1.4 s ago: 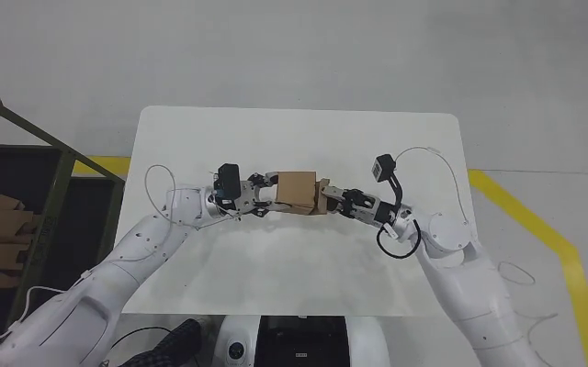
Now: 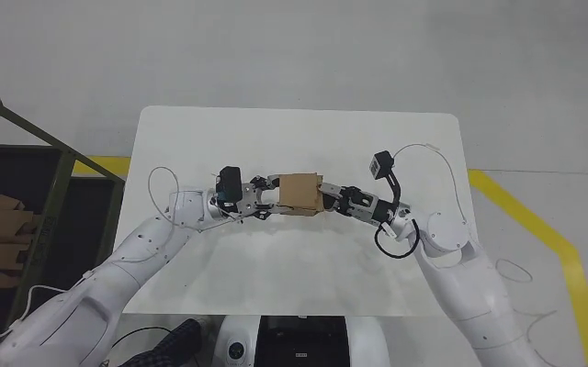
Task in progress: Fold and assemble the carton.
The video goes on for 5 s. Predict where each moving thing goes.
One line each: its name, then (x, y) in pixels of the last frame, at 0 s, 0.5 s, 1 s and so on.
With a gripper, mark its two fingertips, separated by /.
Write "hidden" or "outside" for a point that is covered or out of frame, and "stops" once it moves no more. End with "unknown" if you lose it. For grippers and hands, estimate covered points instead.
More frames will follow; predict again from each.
robot's left gripper: (289, 177)/(293, 208) (286, 171)/(291, 201) (288, 173)/(293, 203) (288, 173)/(293, 202) (289, 174)/(293, 203) (287, 174)/(292, 202) (291, 179)/(295, 207) (284, 180)/(290, 207) (278, 172)/(287, 223) (233, 128)/(252, 180) (184, 105)/(218, 144)
robot's right gripper: (319, 185)/(319, 193) (318, 195)/(318, 200) (313, 193)/(314, 196) (317, 190)/(317, 193) (313, 193)/(313, 195) (319, 186)/(319, 190) (312, 189)/(312, 192) (334, 178)/(333, 184) (331, 178)/(329, 185) (339, 160)/(337, 167) (375, 123)/(375, 129)

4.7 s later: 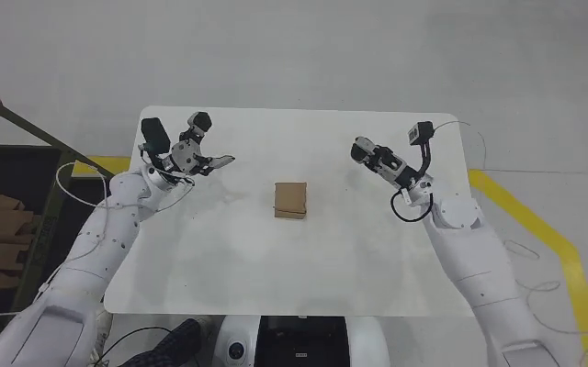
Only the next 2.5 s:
robot's left gripper: (207, 114)/(234, 159) (174, 104)/(209, 139) (160, 103)/(196, 131) (145, 94)/(183, 121) stops
robot's right gripper: (357, 138)/(354, 144) (385, 119)/(392, 129) (410, 116)/(435, 118) (413, 117)/(443, 118) stops

